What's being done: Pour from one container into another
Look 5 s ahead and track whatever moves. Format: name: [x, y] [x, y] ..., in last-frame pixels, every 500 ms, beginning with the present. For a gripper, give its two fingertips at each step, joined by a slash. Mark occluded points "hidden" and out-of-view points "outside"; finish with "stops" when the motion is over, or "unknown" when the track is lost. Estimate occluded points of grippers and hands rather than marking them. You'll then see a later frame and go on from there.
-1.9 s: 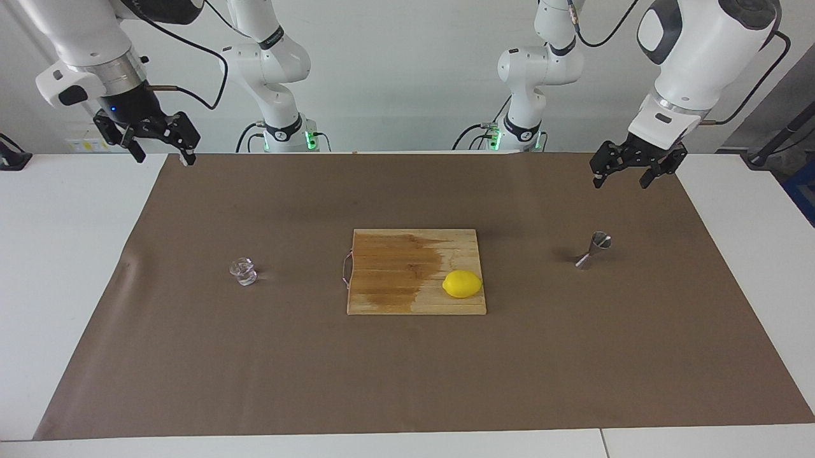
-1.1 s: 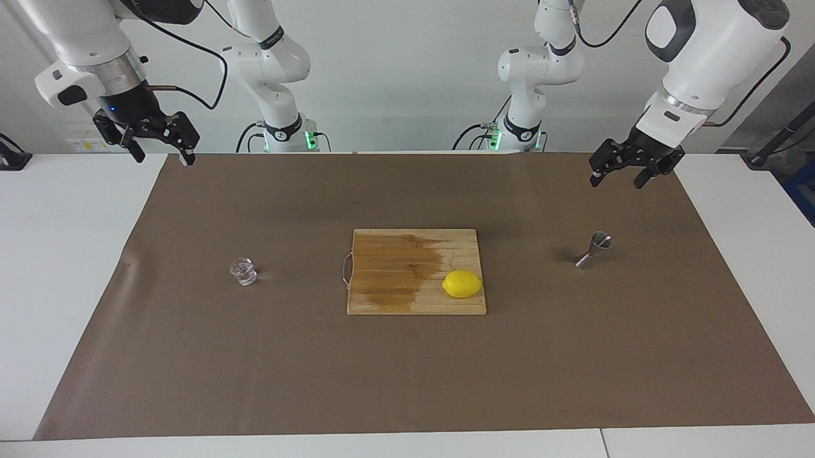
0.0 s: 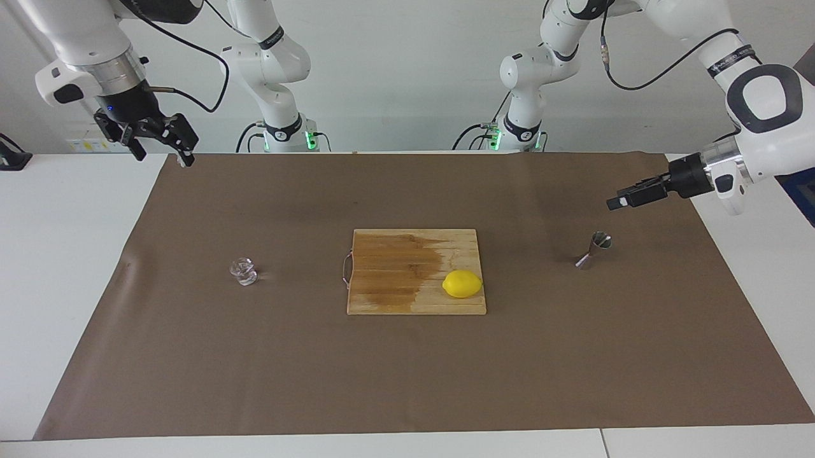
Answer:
robot's left gripper: [611, 204]/[620, 196] [626, 211]/[625, 199] [645, 220]/[633, 196] [642, 236]/[630, 202] [634, 245]/[623, 211] [631, 254]/[620, 221] [622, 258]/[611, 226] [613, 256]/[603, 225] [607, 255]/[598, 224] stops
robot's right gripper: [144, 157]/[189, 162] [144, 157]/[189, 162] [148, 155]/[193, 160] [146, 149]/[192, 154] [143, 142]/[189, 147] stops

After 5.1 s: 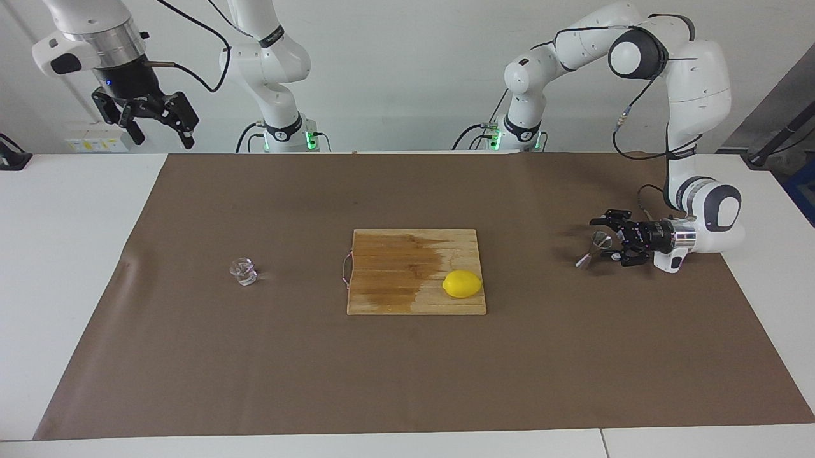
metal jigger: [593, 249] [593, 249] [593, 249] [593, 249] [593, 249] [593, 249] [593, 249] [592, 249] [589, 249] [572, 244] [538, 242]
robot's left gripper: [603, 253]/[593, 224] [604, 254]/[593, 225] [602, 254]/[590, 225] [601, 256]/[590, 226] [601, 256]/[589, 227] [597, 253]/[588, 232] [596, 252]/[588, 233] [594, 251]/[588, 236] [591, 251]/[586, 236] [575, 247]/[570, 231] [543, 242]/[539, 225]

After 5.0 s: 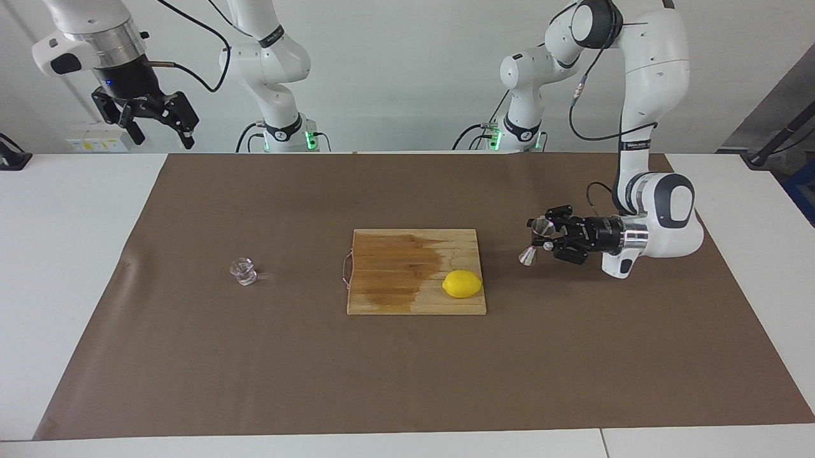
metal jigger: [535, 242] [469, 236] [424, 233] [415, 240] [415, 247] [414, 250] stops
robot's left gripper: [537, 241]/[532, 225] [464, 236]/[461, 220] [415, 235]/[413, 218] [409, 242]/[406, 225] [409, 250]/[405, 234] [408, 255]/[405, 239] [407, 256]/[404, 241] [407, 256]/[404, 242] [408, 257]/[405, 242] [415, 266]/[408, 237] [418, 268]/[411, 239]

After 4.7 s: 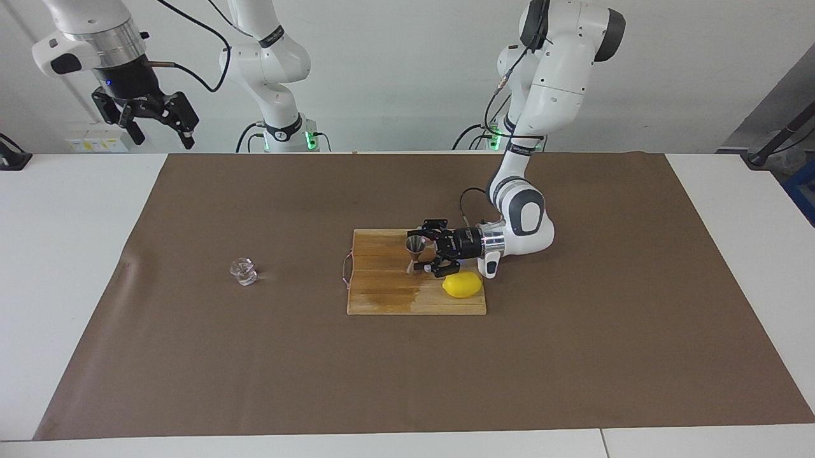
robot's left gripper: [415, 266]/[409, 237] [423, 270]/[416, 241] [447, 273]/[440, 244] [481, 257]/[479, 233] [521, 250]/[529, 233] [555, 236]/[582, 235] [576, 228]/[611, 232] [593, 204]/[634, 210] [595, 183]/[637, 188] [606, 179]/[647, 183] [613, 170]/[655, 174]
robot's right gripper: [142, 142]/[189, 146] [142, 142]/[189, 146] [142, 142]/[189, 146] [137, 144]/[184, 148] [140, 174]/[186, 179] [159, 210]/[201, 194] [166, 236]/[196, 206] [200, 264]/[218, 232] [219, 276]/[233, 244] [224, 285]/[238, 252] [227, 285]/[241, 253]

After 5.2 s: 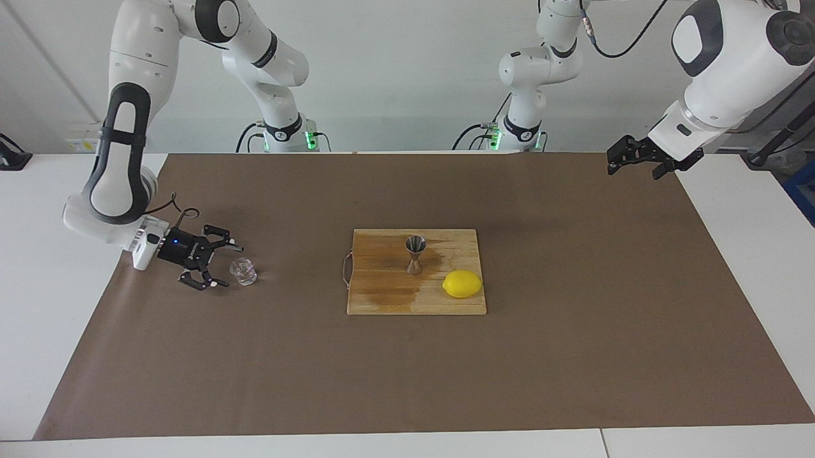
small clear glass: [243, 271] [243, 271] [243, 271] [246, 266] [246, 266] [245, 267] [255, 263] [286, 249] [332, 245] [365, 242] [389, 237]
robot's right gripper: [230, 285]/[243, 252] [238, 283]/[250, 251] [239, 282]/[250, 253] [245, 277]/[251, 260] [245, 277]/[251, 261] [243, 279]/[249, 262] [253, 275]/[258, 258] [286, 258]/[290, 240] [331, 259]/[335, 240] [362, 255]/[366, 236] [386, 250]/[389, 233]

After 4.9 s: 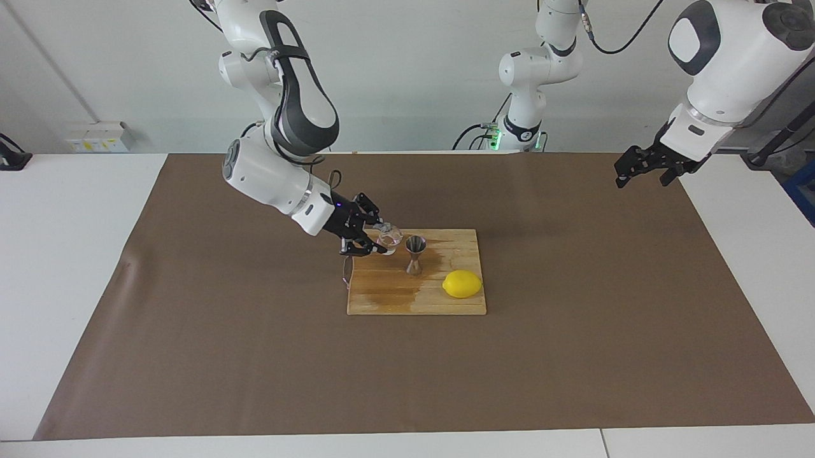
small clear glass: [388, 238] [392, 234] [397, 231] [396, 232] [395, 232] [393, 234] [396, 236] [399, 237] [403, 238] stops

